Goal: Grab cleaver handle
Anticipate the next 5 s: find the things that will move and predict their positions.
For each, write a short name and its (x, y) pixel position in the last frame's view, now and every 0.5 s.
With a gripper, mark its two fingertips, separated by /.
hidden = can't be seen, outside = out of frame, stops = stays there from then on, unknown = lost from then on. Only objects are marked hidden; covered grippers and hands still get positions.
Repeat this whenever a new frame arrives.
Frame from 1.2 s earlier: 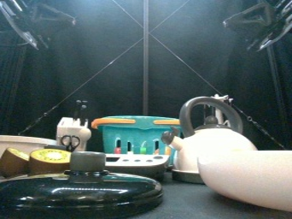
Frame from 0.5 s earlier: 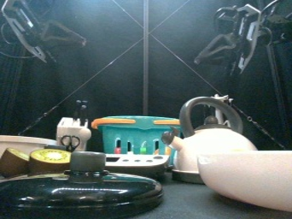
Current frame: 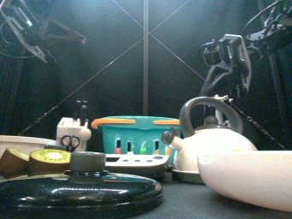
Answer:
toy cleaver: hidden hidden hidden hidden hidden hidden hidden hidden (171, 143) (172, 139) (172, 134)
white toy stove: (121, 166) (121, 166) (121, 166) (121, 166) (121, 166) (121, 166) (121, 166) (121, 166) (113, 165) stops
kiwi half: (50, 163) (50, 163) (50, 163) (50, 163) (50, 163) (50, 163) (50, 163) (50, 163) (39, 164) (36, 165) (36, 165)
left gripper: (84, 41)/(56, 61) (82, 43)/(53, 65) (77, 45)/(49, 69) (73, 42)/(46, 67) (73, 41)/(46, 67) (73, 41)/(46, 67) (73, 41)/(46, 67) (73, 41)/(46, 67) (73, 42)/(46, 67) stops
right gripper: (201, 95)/(232, 101) (200, 117)/(229, 120) (201, 133)/(227, 135) (201, 139)/(226, 140) (195, 153)/(218, 155) (193, 157)/(213, 159) (195, 158)/(208, 159) (197, 159)/(202, 160) (197, 141)/(201, 143) (199, 134)/(203, 136) (200, 129)/(204, 131)

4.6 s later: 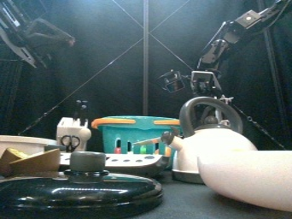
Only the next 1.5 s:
toy cleaver: (172, 139) (172, 133) (172, 128) (172, 125)
left gripper: (73, 42)/(46, 67) (72, 44)/(45, 69) (76, 46)/(48, 70) (79, 47)/(49, 70)
right gripper: (199, 134)/(203, 135) (200, 128)/(204, 129) (201, 123)/(205, 125) (201, 121)/(205, 122)

